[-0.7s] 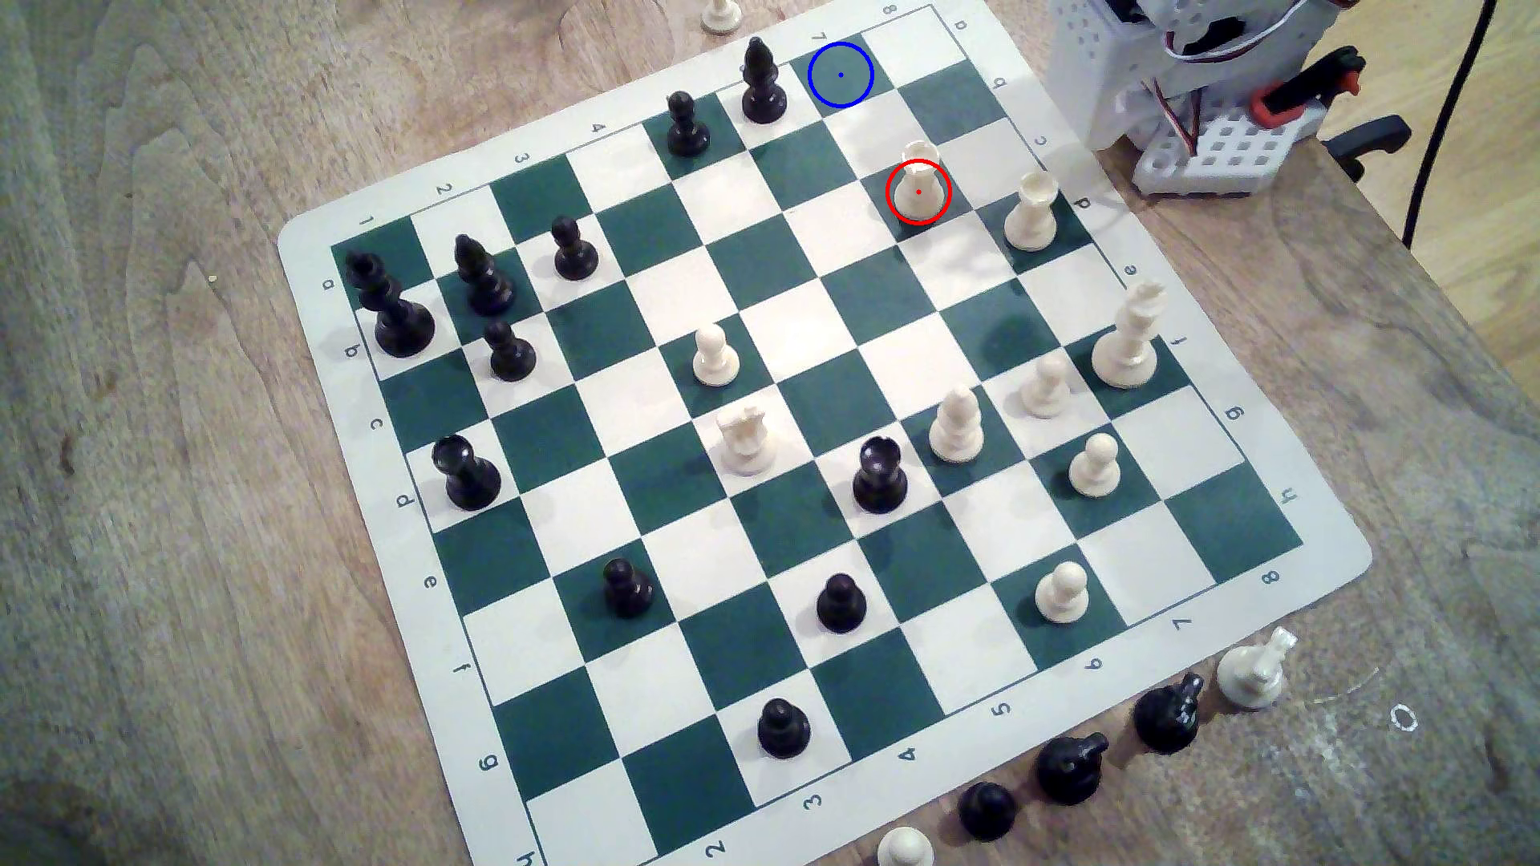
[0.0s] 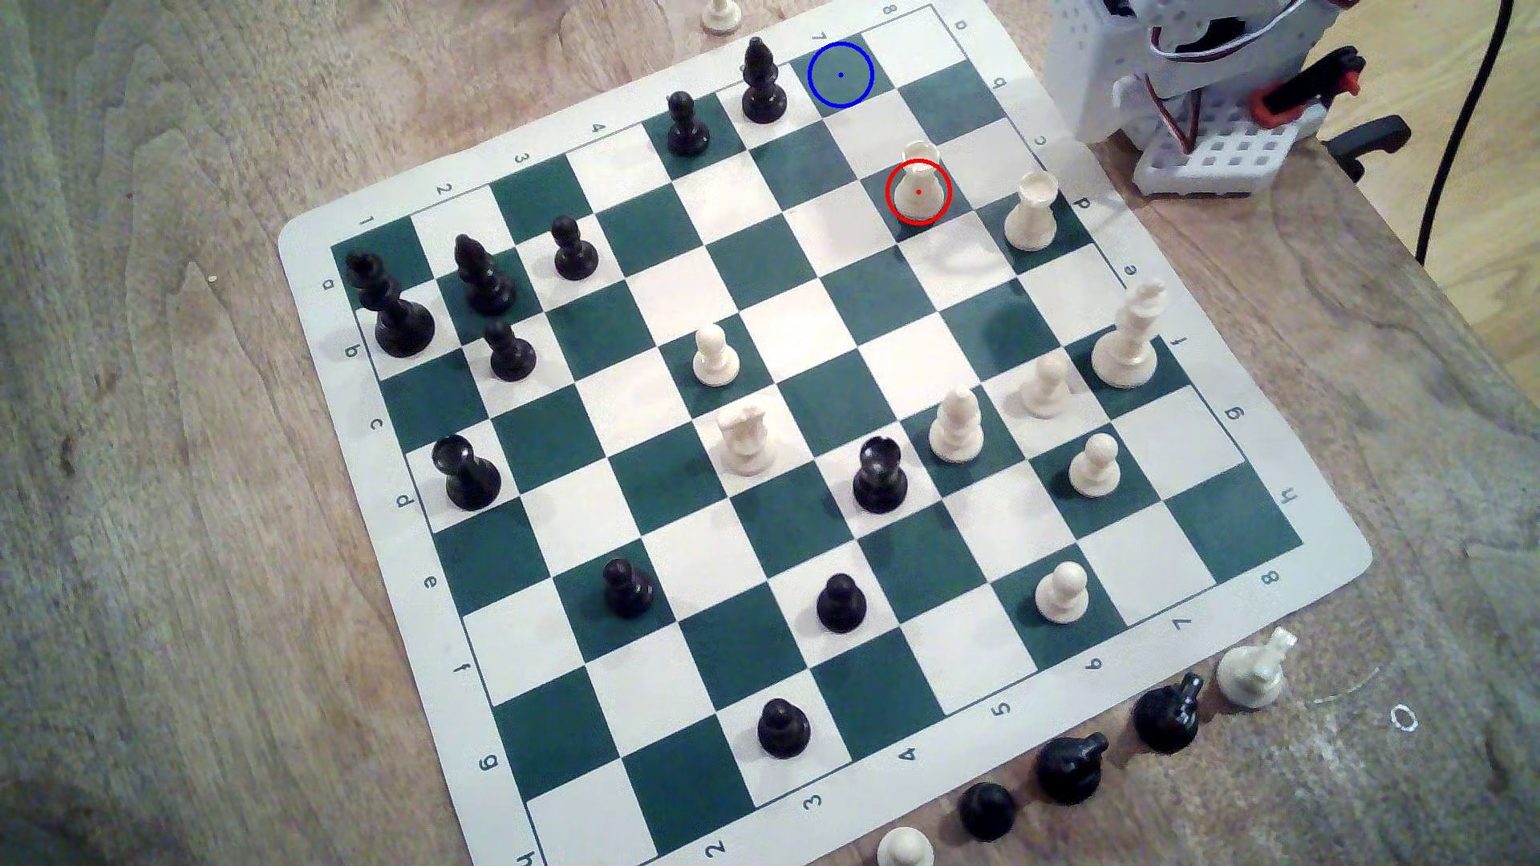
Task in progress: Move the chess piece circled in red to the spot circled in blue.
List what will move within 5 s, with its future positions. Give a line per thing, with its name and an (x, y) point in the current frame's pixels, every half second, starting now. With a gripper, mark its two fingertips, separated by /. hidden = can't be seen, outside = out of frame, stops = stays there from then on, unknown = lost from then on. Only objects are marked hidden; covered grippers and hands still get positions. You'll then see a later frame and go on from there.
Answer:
white rook: (919, 185) (919, 185) (919, 185) (919, 185) (919, 185) (919, 185) (919, 185) (919, 185) (918, 184) (917, 183) (894, 134)
gripper: outside outside outside outside (1291, 191)/(1291, 189) (1327, 255)/(1318, 211) (1285, 296)/(1280, 259) (1280, 307)/(1276, 261) (1234, 313)/(1233, 263) (1216, 316)/(1216, 268) (1212, 311)/(1212, 298)

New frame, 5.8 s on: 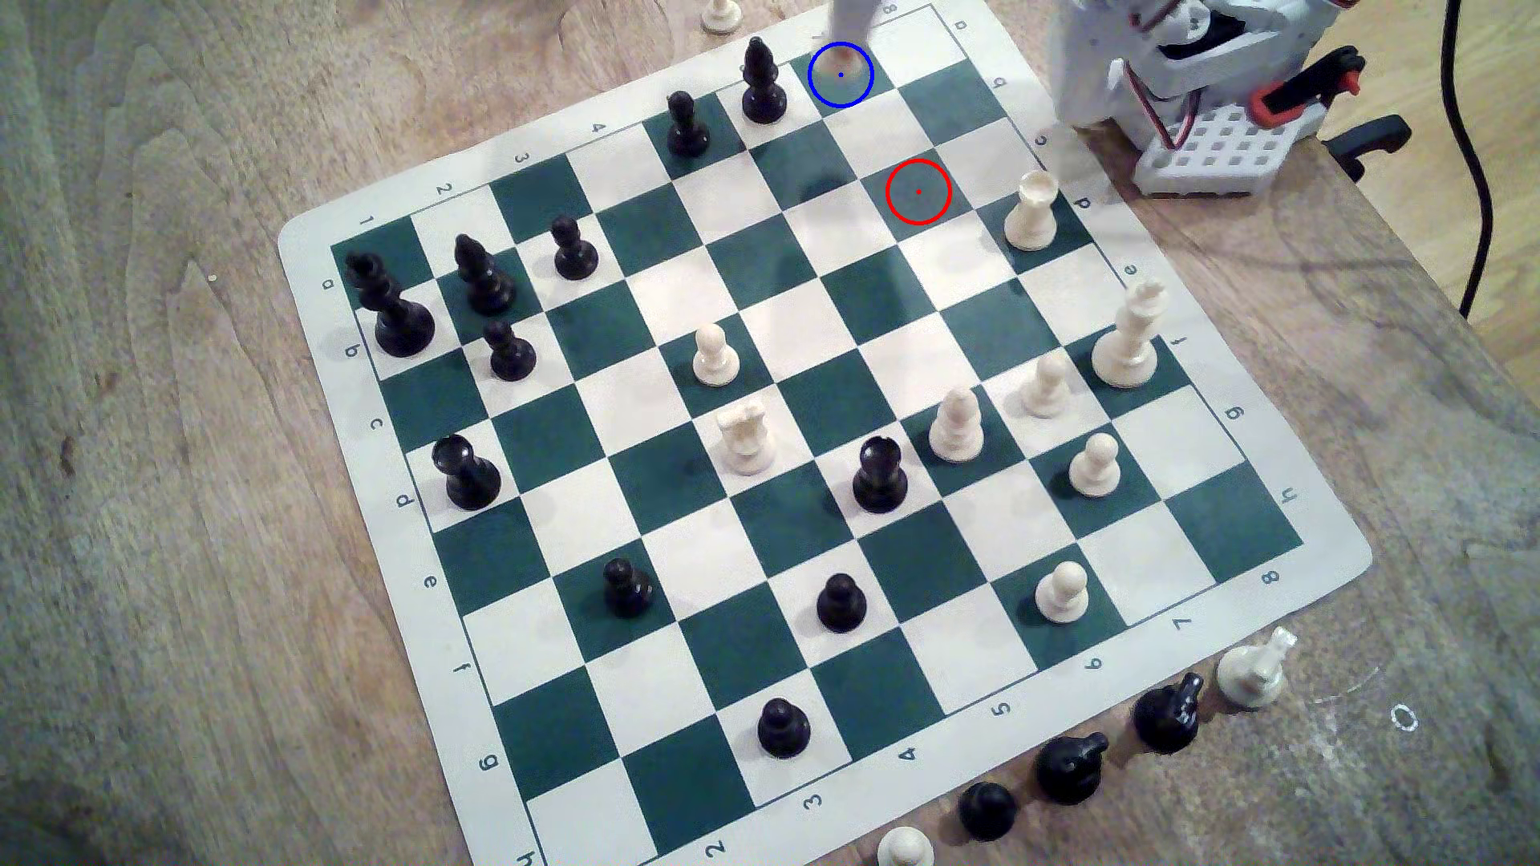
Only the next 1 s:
gripper: (1178, 182)/(1181, 170) (1171, 148)/(1176, 137) (1150, 163)/(1154, 153)

